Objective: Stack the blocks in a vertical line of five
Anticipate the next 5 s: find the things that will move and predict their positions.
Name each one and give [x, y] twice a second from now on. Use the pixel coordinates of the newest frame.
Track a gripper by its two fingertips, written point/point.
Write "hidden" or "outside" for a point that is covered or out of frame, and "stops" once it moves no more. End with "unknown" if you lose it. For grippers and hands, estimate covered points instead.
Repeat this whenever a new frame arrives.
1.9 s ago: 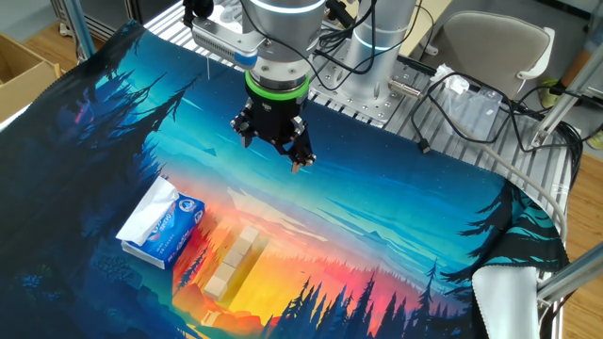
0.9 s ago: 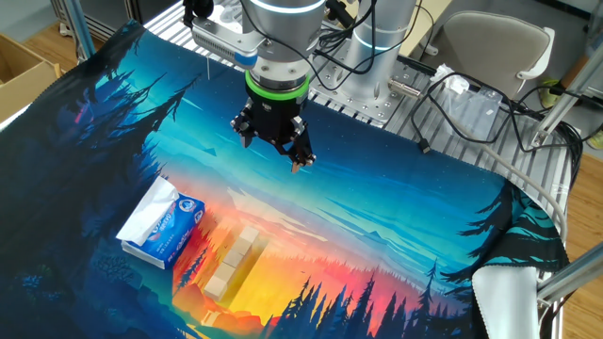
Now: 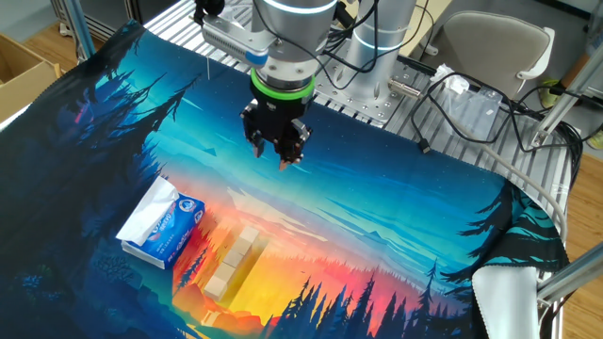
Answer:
gripper: [284, 166]/[258, 152] [271, 161]/[270, 160] [270, 164]/[270, 164] [264, 174]/[264, 174] [256, 185]/[256, 185] [244, 204]/[244, 204] [237, 229]/[237, 229] stops

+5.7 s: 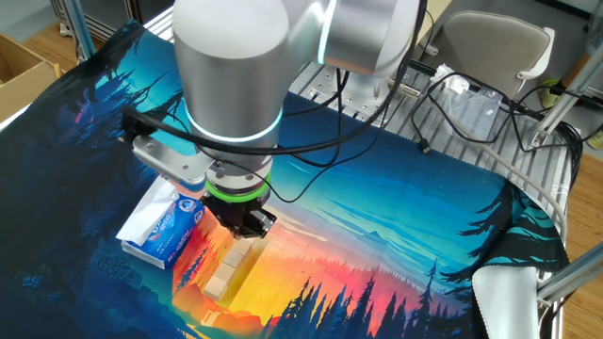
gripper: [238, 233]/[238, 233] [238, 233]/[238, 233] [239, 232]/[239, 232] [239, 231]/[239, 231] [238, 233]/[238, 233] [232, 242]/[232, 242] [225, 257]/[225, 257] [208, 269]/[208, 269] [208, 275]/[208, 275] [205, 286]/[205, 286] [206, 288]/[206, 288]

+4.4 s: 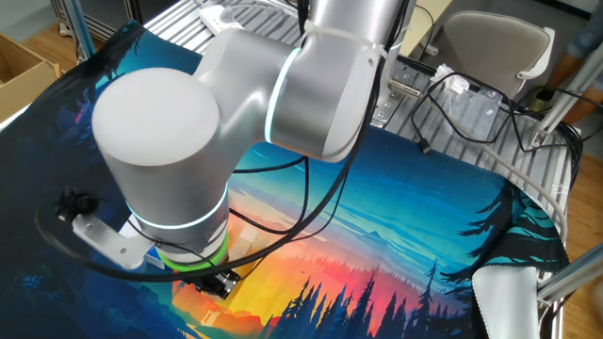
gripper: [205, 286]/[205, 286] [206, 288]/[206, 288] [214, 295]/[199, 284] [216, 299]/[198, 287] [217, 299]/[200, 287] [220, 296]/[202, 285] [222, 293]/[204, 281] [220, 293]/[206, 284] [220, 290]/[207, 283] [218, 291]/[206, 284] [217, 286]/[204, 278]

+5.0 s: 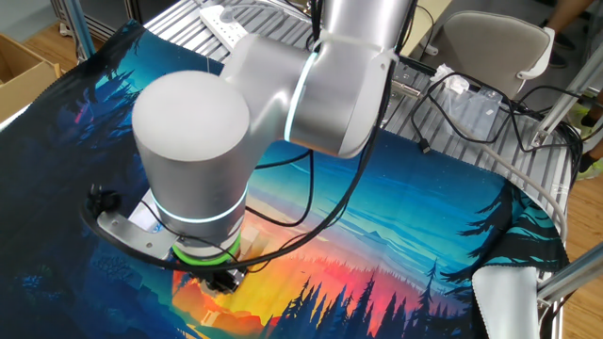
small wooden cube: [213, 285] [212, 275] [221, 257] [232, 247] [242, 241] stops
gripper: [217, 286]/[204, 278] [222, 270]/[209, 263] [229, 252]/[217, 244] [246, 243]/[234, 236] stops

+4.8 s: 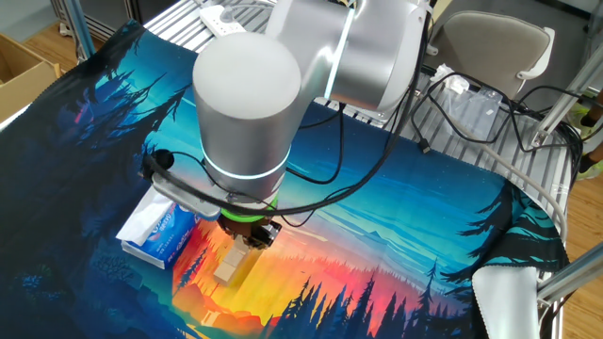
small wooden cube: [242, 243] [242, 242] [244, 240] [249, 234] stops
gripper: [250, 243]/[238, 236] [250, 243]/[238, 236] [251, 242]/[238, 236] [259, 234]/[247, 227] [255, 229]/[243, 223] [256, 227]/[244, 221] [256, 227]/[244, 221] [256, 228]/[244, 222] stops

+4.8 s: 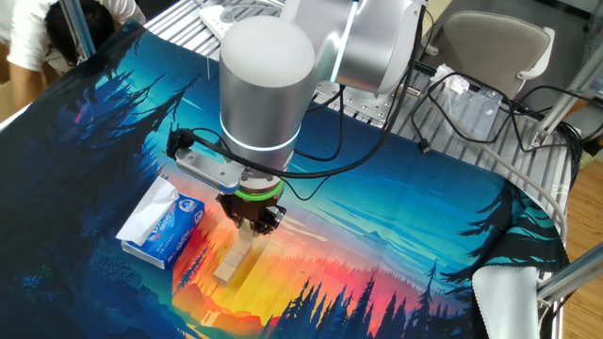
gripper: [254, 231]/[242, 225] [254, 232]/[242, 226] [258, 234]/[238, 223] [256, 242]/[229, 227] [242, 255]/[221, 243] [236, 266]/[218, 255] [230, 275]/[212, 264] [229, 280]/[212, 269] stops

